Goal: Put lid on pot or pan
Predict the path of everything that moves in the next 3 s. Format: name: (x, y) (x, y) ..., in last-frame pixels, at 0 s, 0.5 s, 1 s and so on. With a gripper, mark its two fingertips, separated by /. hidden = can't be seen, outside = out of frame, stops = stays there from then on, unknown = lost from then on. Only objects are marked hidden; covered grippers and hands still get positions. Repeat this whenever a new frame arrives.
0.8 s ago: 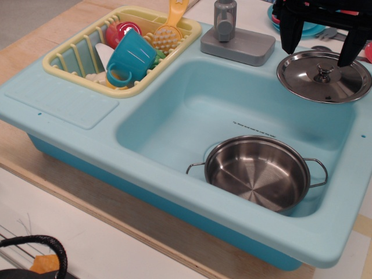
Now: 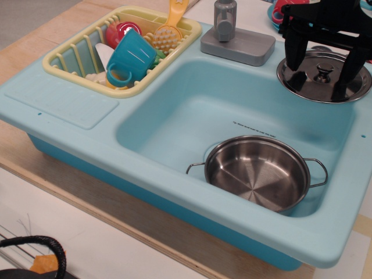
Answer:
round steel lid: (324, 77) (322, 75) (317, 79) (306, 92) (296, 104) (279, 136) (269, 155)
black robot gripper: (292, 70)/(345, 83) (303, 73)/(335, 80) (304, 80)/(325, 84) (293, 92)/(315, 96) (282, 105)/(305, 109) (266, 137)/(287, 141) (256, 156)/(277, 160)

